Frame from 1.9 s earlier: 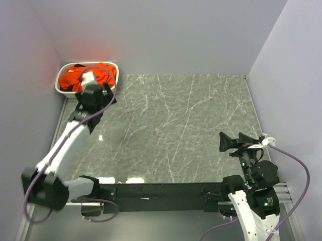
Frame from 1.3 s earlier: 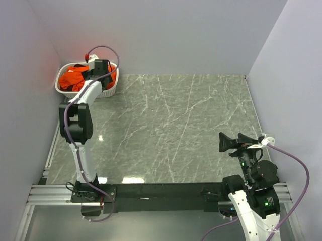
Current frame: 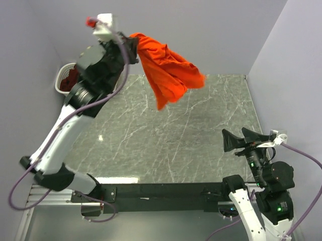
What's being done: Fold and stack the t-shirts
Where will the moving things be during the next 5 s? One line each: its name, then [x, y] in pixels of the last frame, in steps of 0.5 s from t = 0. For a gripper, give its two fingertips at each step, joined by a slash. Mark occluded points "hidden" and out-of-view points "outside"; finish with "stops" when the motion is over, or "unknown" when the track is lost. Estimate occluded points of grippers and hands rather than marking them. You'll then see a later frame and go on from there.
orange t-shirt: [169, 70] [155, 152] [154, 153] [155, 150] [160, 136] [162, 131] stops
robot's left gripper: [137, 37]/[137, 37] [127, 113]/[145, 112] [121, 153]/[135, 148] [121, 158]/[131, 152] [125, 132]/[131, 129] [111, 133]/[124, 125] [111, 152]/[120, 147] [115, 155]/[123, 151] [119, 153]/[119, 153] [113, 139]/[113, 139] [113, 136]/[113, 136]
robot's right gripper: [224, 128]/[241, 126] [203, 130]/[217, 129] [177, 152]/[188, 151] [172, 152]/[180, 152] [189, 127]/[197, 130] [185, 135]/[195, 135] [184, 151]/[194, 151] [184, 155]/[194, 155] [183, 155]/[194, 155] [180, 154]/[191, 152] [175, 149]/[185, 146]

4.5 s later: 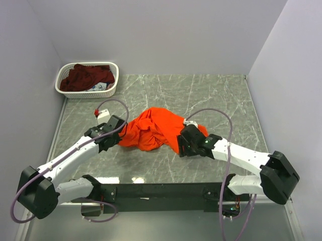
orange t-shirt: [162, 130] [162, 130] [163, 131] [163, 131] [163, 131] [163, 131] [162, 131] [162, 131] [158, 122] [151, 88] [141, 115]
robot's left gripper: [113, 139]/[113, 139] [113, 135]/[113, 135] [110, 132]/[110, 132] [111, 132]/[111, 132] [111, 133]/[111, 133] [111, 133]/[111, 133] [111, 133]/[111, 133] [110, 133]/[110, 133] [106, 78]/[106, 78] [66, 50]/[66, 50] [35, 64]/[35, 64]
robot's right gripper: [180, 153]/[190, 151] [176, 149]/[185, 146] [200, 132]/[206, 131] [190, 133]/[197, 132] [184, 150]/[190, 149] [184, 151]/[190, 152] [184, 151]/[187, 152] [192, 152]/[192, 152] [212, 102]/[212, 102] [232, 78]/[232, 78] [251, 93]/[251, 93]

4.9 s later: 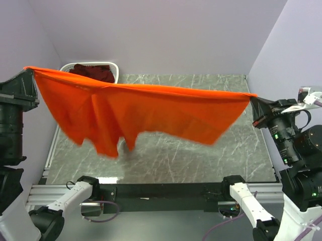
orange t-shirt: [138, 110] [159, 147] [164, 139] [165, 137] [165, 135] [166, 135] stops
robot's left gripper: [30, 66]/[30, 66] [108, 77]/[108, 77] [127, 90]/[127, 90] [127, 83]/[127, 83] [131, 81]/[131, 81] [133, 77]/[133, 77] [139, 77]/[148, 75] [120, 84]/[130, 79] [113, 110]/[116, 108] [117, 114]/[118, 113] [113, 115]/[114, 115]
robot's right gripper: [252, 93]/[252, 93] [221, 106]/[221, 106] [210, 111]/[210, 111] [214, 97]/[214, 97] [215, 98]/[215, 98] [220, 98]/[220, 98] [224, 99]/[225, 100] [222, 101]/[225, 103] [211, 114]/[212, 116] [209, 118]/[210, 119] [211, 118]/[213, 120]

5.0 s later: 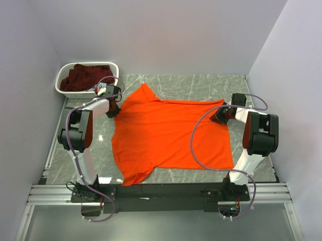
robot's left gripper: [114, 116]/[114, 115] [105, 115]/[113, 111] [92, 121]/[106, 113] [93, 132]/[108, 124] stops
robot's right gripper: [211, 118]/[212, 120] [210, 117]/[213, 119] [159, 148]/[162, 146] [136, 171]/[139, 168] [146, 179]/[148, 176] [158, 178]/[160, 175] [142, 184]/[144, 180] [139, 184]/[143, 179] [141, 186]/[142, 185] [135, 193]/[136, 191] [145, 185]/[148, 182]

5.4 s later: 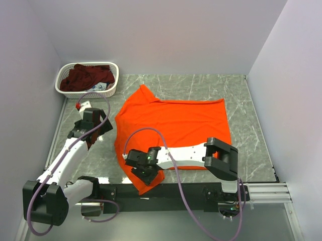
robot's left gripper: [92, 133]/[108, 125] [99, 133]/[113, 126] [116, 118]/[126, 114] [123, 103]/[131, 99] [121, 100]/[128, 98] [123, 102]/[131, 101] [126, 101]/[128, 101] stops
robot's right gripper: [147, 184]/[150, 181] [157, 167]/[161, 164] [203, 116]/[207, 118] [213, 107]/[216, 109] [215, 102]/[219, 105] [217, 104]/[220, 107] [223, 101]/[228, 104] [221, 102]/[225, 104] [219, 99]/[223, 101] [220, 99]/[221, 100] [220, 99]/[220, 99]

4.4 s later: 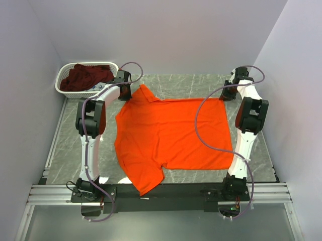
orange t-shirt: [170, 137] [170, 137] [170, 137] [170, 137] [170, 139] [170, 141] [171, 144] stops
robot's left gripper: [128, 100]/[128, 100] [128, 100]/[128, 100] [127, 100]/[127, 100] [125, 98]/[125, 98] [123, 99]/[123, 99] [120, 106]/[120, 106] [120, 111]/[120, 111] [120, 116]/[121, 116] [119, 120]/[122, 119] [105, 120]/[121, 116] [96, 131]/[112, 124]
robot's right gripper: [219, 99]/[221, 100] [220, 99]/[220, 99] [222, 99]/[222, 99] [223, 99]/[223, 99] [225, 102]/[225, 102] [227, 105]/[227, 105] [228, 110]/[228, 110] [227, 119]/[227, 119] [224, 120]/[228, 123] [190, 107]/[196, 108] [153, 114]/[158, 111]

